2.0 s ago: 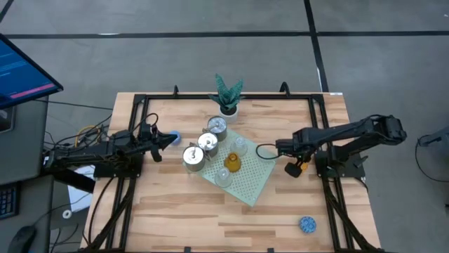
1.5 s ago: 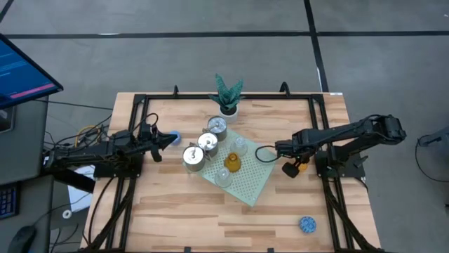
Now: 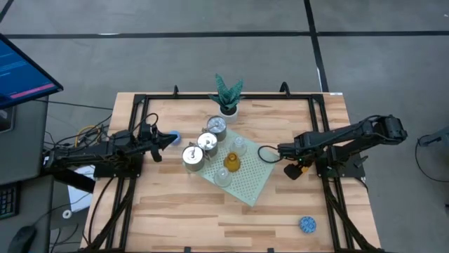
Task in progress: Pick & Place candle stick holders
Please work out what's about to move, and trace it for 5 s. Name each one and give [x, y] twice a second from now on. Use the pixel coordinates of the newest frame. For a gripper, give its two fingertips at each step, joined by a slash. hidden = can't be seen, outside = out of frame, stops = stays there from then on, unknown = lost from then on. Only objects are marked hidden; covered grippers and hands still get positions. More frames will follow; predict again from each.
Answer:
orange candle holder: [300, 164] [300, 164] [300, 164] [294, 168] stops
right gripper: [295, 172]/[302, 156] [295, 172]/[302, 156] [295, 172]/[303, 156] [292, 171]/[303, 154] [287, 172]/[298, 155] [285, 173]/[296, 157] [285, 174]/[295, 157] [285, 175]/[294, 158] [289, 176]/[293, 159] stops

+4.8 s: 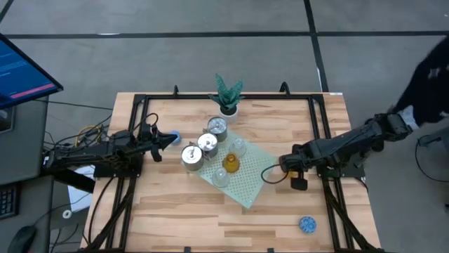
orange candle holder: [293, 170] [292, 170] [292, 170] [291, 169] [292, 168] [292, 167] [289, 164] [279, 158] [269, 153] [261, 157] [261, 159]
right gripper: [292, 178]/[290, 162] [291, 178]/[291, 162] [290, 178]/[291, 162] [289, 178]/[292, 162] [290, 177]/[292, 160] [291, 176]/[292, 159] [288, 173]/[288, 156] [279, 167]/[277, 150] [270, 161]/[267, 144] [263, 166]/[258, 149] [264, 167]/[258, 150]

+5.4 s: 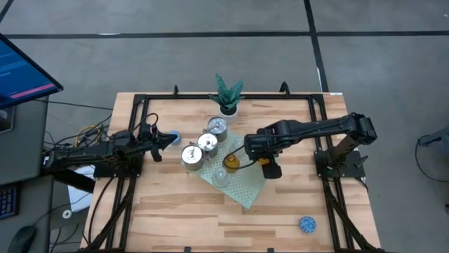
blue patterned candle holder: [307, 225] [307, 225] [307, 225] [307, 225] [307, 225] [308, 227] [303, 222] [296, 214] hidden hidden hidden
right gripper: [266, 167]/[260, 148] [270, 161]/[265, 140] [298, 183]/[293, 163] [310, 222]/[300, 203] [311, 234]/[301, 215] [311, 235]/[302, 219] [306, 230]/[297, 214] [300, 222]/[291, 207] [278, 197]/[269, 182] [258, 182]/[252, 166] [255, 182]/[252, 166]

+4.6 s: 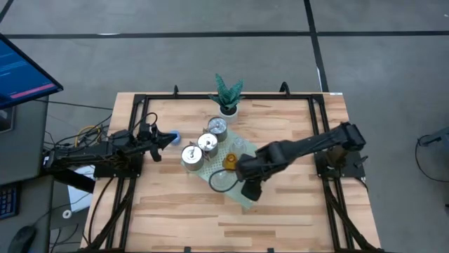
left gripper: [177, 136]/[177, 134] [177, 136]/[177, 134] [177, 136]/[177, 134] [177, 136]/[177, 134] [177, 136]/[177, 134] [177, 135]/[177, 134] [175, 132]/[175, 131] [170, 127]/[170, 125] [163, 118]/[162, 116] [174, 105]/[170, 98] [168, 115]/[162, 105]
right gripper: [255, 182]/[250, 166] [255, 182]/[252, 166] [255, 183]/[252, 164] [258, 179]/[253, 156] [276, 153]/[281, 134] [315, 130]/[314, 111] [315, 146]/[310, 128] [307, 155]/[301, 139] [290, 160]/[286, 148] [288, 167]/[284, 155] [288, 167]/[284, 155]

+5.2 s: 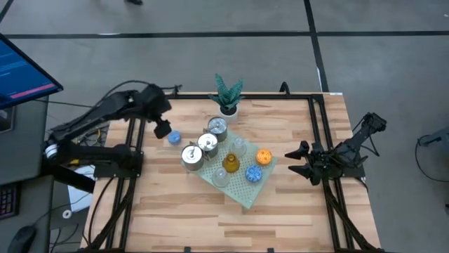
light blue candle holder: [174, 138] [174, 138] [174, 138] [174, 137] [174, 137] [174, 137] [172, 139] [172, 141] [172, 142] [177, 130] [177, 105]
left gripper: [169, 122]/[163, 111] [167, 136]/[165, 119] [170, 141]/[170, 125] [173, 143]/[174, 128] [174, 143]/[175, 129] [174, 143]/[175, 130] [172, 146]/[173, 132] [172, 149]/[173, 134] [172, 149]/[174, 135] [178, 139]/[177, 123] [183, 112]/[177, 96]

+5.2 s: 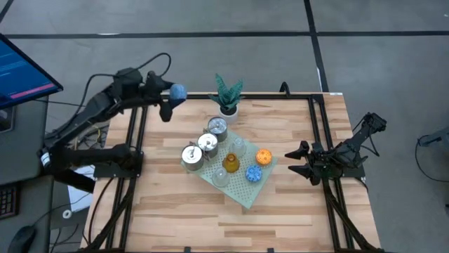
light blue candle holder: [177, 93] [207, 112] [228, 151] [239, 177] [244, 187] [245, 193] [244, 198] [245, 194] stops
left gripper: [185, 100]/[177, 84] [213, 122]/[210, 97] [232, 163]/[234, 140] [242, 189]/[256, 160] [245, 198]/[265, 174] [244, 203]/[262, 181] [242, 206]/[255, 185] [242, 203]/[255, 182] stops

